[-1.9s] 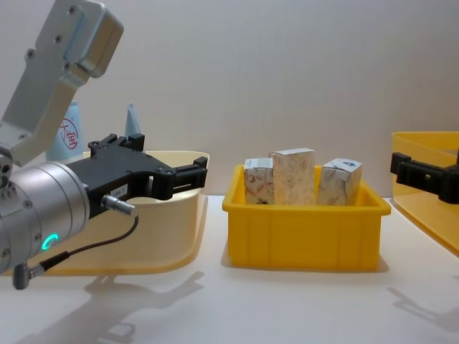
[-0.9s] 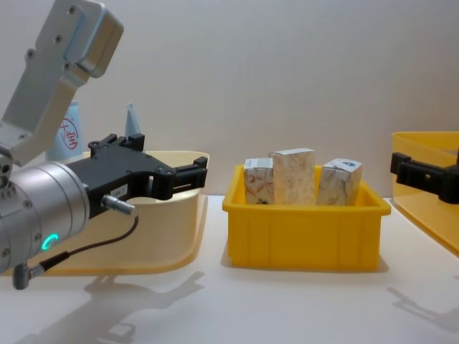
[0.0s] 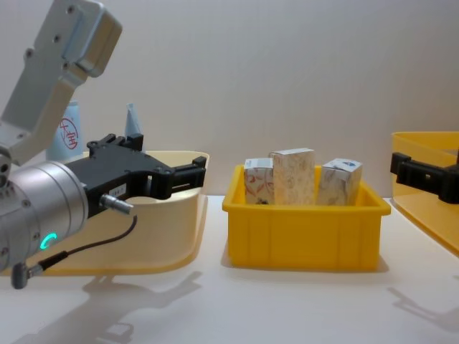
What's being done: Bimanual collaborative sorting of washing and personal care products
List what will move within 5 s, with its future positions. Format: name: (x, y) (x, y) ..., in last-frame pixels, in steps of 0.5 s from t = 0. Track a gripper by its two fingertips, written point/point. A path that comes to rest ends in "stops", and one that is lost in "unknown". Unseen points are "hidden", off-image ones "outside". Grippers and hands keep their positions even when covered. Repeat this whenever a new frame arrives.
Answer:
blue and white cleanser tube: (137, 171) (137, 171) (137, 171) (137, 171) (137, 171) (140, 169) (146, 164) (151, 158) (166, 121) (184, 76) (203, 67)
left gripper: (201, 171)/(137, 143) (176, 166)/(113, 148) (164, 158)/(101, 150) (167, 149)/(106, 148) (174, 145)/(116, 144) (172, 145)/(128, 144) (168, 140)/(137, 139) (163, 133)/(144, 133) (174, 92)/(158, 92) (188, 42)/(173, 42) (207, 30)/(193, 30)

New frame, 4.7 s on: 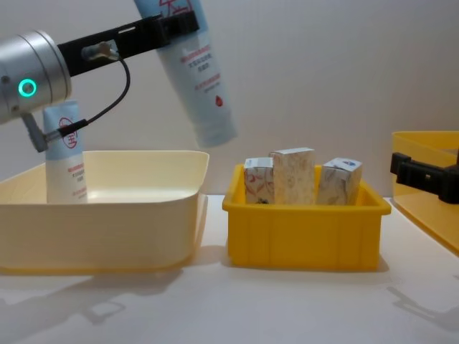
blue and white cleanser tube: (191, 59) (210, 72) (230, 85) (242, 94) (242, 94) (242, 95) (242, 95) (242, 95) (242, 95) (241, 96) (240, 98)
left gripper: (194, 21)/(179, 21) (216, 36)/(202, 36) (239, 50)/(226, 50) (253, 59)/(240, 59) stops
right gripper: (396, 165)/(458, 156) (396, 165)/(458, 156) (396, 165)/(458, 156) (392, 164)/(457, 156) (357, 155)/(423, 145) (302, 140)/(366, 128) (263, 135)/(327, 120) (237, 136)/(300, 117) (214, 138)/(276, 117) (201, 141)/(261, 118) (199, 142)/(256, 119)

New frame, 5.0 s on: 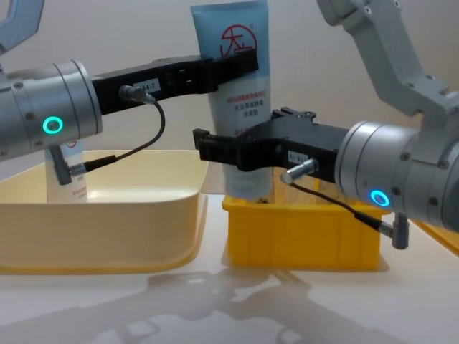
blue and white cleanser tube: (240, 98) (237, 100) (239, 101) (242, 101) (291, 95) (370, 85) (458, 44) hidden hidden hidden hidden
left gripper: (254, 60)/(241, 60) (254, 60)/(241, 60) (261, 60)/(233, 60) (269, 60)/(225, 60) stops
right gripper: (199, 142)/(256, 119) (202, 139)/(248, 121) (208, 137)/(248, 122) (214, 135)/(247, 123) (262, 129)/(295, 118) (340, 118)/(375, 109) (430, 73)/(458, 67) outside outside outside outside

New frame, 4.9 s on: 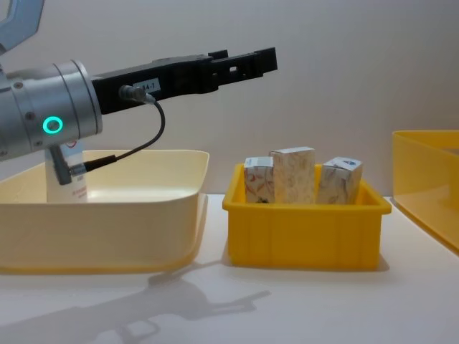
left gripper: (272, 59)/(222, 60) (272, 59)/(222, 60) (272, 59)/(222, 60) (272, 59)/(222, 60) (272, 59)/(222, 60) (272, 59)/(222, 60) (268, 74)/(218, 72) (256, 108)/(202, 100) (236, 142)/(178, 126) (217, 161)/(156, 138) (202, 171)/(139, 144)
right gripper: outside outside outside outside outside outside outside (443, 102)/(458, 97) (418, 134)/(458, 127) (399, 159)/(458, 151) (395, 165)/(458, 156)

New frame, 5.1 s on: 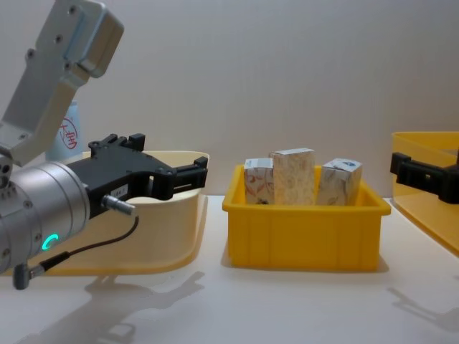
white carton with grey pattern: (336, 203) (336, 203) (336, 203) (336, 203) (336, 203) (336, 203) (336, 203) (335, 203) (332, 202) (328, 195) (326, 157)
right gripper: (395, 165)/(458, 156) (394, 164)/(458, 156) (364, 165)/(429, 154) (337, 169)/(401, 159) (318, 177)/(382, 170) (307, 182)/(370, 176) (303, 182)/(367, 176) (301, 179)/(362, 175) (310, 178)/(351, 175) (310, 171)/(347, 168) (310, 133)/(347, 131)

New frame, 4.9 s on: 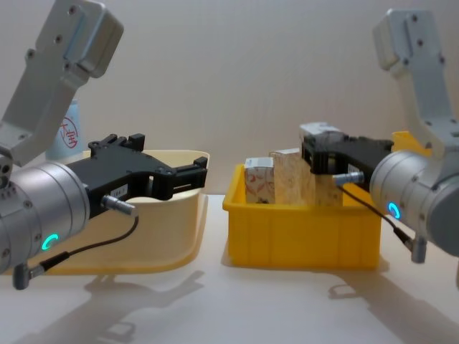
white carton with grey pattern: (322, 171) (344, 98) (417, 32) hidden hidden hidden hidden hidden hidden hidden hidden
tall yellow bin with handle slot: (435, 186) (435, 186) (435, 186) (435, 186) (435, 186) (435, 186) (433, 188) (430, 190) (427, 191) (421, 192) (421, 191)
right gripper: (305, 147)/(342, 145) (329, 78)/(367, 75) (405, 13)/(442, 12) outside outside outside outside outside outside outside outside

